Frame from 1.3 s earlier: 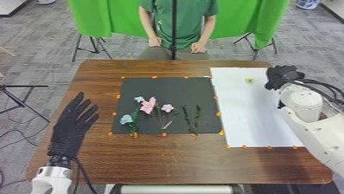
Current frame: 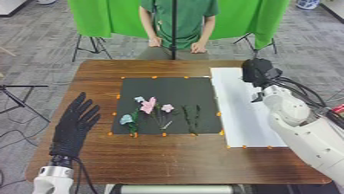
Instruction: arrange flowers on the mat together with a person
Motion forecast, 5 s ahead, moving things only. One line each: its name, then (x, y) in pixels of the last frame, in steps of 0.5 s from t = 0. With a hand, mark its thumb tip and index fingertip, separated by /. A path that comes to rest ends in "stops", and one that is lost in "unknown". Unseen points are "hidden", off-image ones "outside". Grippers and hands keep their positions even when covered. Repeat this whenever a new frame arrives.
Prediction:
pale yellow flower: (245, 78) (197, 91) (189, 100) stops
pale yellow flower: hidden (249, 80) (249, 80) (249, 80) hidden (249, 80) (249, 80) (249, 80) (232, 90) (220, 99) (210, 108)
right robot hand: (245, 80)/(243, 77) (200, 92)/(197, 89) (193, 102)/(189, 98) (196, 99)/(193, 92) (212, 83)/(208, 66) (242, 89)/(241, 75) (253, 102)/(253, 92) (250, 104)/(250, 95) (249, 107)/(249, 98) stops
human hand on the left: (161, 42)/(159, 46) (161, 42)/(159, 46) (161, 42)/(159, 46) (161, 42)/(159, 46) (162, 42)/(160, 46) (164, 42)/(162, 47) (208, 44)/(208, 52) (243, 74)/(247, 77) (232, 89)/(237, 90) (224, 58)/(228, 60) (219, 18)/(223, 21)

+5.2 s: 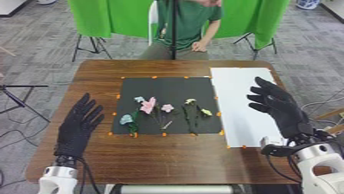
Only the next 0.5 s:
human hand on the left: (218, 2)/(221, 5) (162, 44)/(163, 49)

